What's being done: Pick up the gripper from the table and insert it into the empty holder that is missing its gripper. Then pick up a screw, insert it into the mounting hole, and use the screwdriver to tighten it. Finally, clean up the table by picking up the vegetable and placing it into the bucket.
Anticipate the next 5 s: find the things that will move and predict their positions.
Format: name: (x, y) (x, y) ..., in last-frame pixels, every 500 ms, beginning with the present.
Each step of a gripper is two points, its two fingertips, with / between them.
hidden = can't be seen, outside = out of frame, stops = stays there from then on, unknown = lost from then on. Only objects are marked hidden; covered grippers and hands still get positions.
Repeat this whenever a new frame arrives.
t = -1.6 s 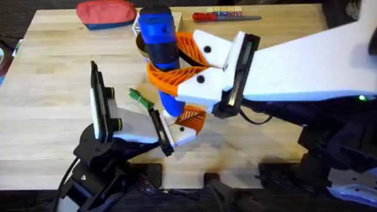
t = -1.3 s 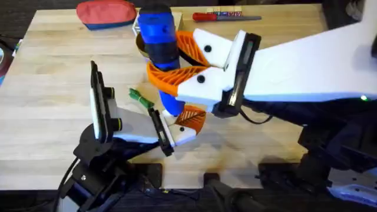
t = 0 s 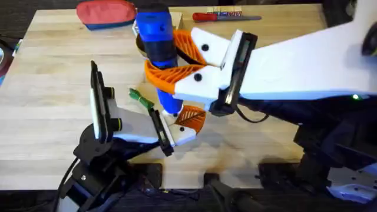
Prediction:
blue electric screwdriver: (161, 59) (162, 59) (165, 58) (184, 38) (226, 23) (262, 27) hidden (250, 47) (250, 47) hidden hidden
left gripper: (205, 111)/(206, 113) (205, 111)/(206, 113) (205, 111)/(206, 113) (205, 111)/(206, 113) (205, 111)/(206, 113) (204, 110)/(207, 115) (199, 101)/(211, 120) (172, 90)/(197, 110) (129, 91)/(163, 88) (129, 102)/(159, 85) (133, 105)/(153, 91)
right gripper: (146, 60)/(171, 31) (147, 60)/(172, 30) (150, 56)/(176, 30) (170, 16)/(202, 6) (216, 11)/(236, 7) (252, 41)/(256, 27) (241, 53)/(254, 34) (237, 42)/(272, 15) (238, 22)/(273, 5) (228, 25)/(261, 9) (223, 26)/(255, 12)

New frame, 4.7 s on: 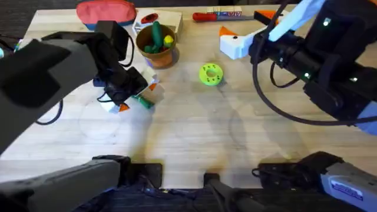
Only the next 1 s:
green toy asparagus bundle: (141, 99) (141, 100) (130, 51)
left gripper: (129, 108)/(157, 84) (136, 103)/(149, 97) (125, 53)/(136, 47)

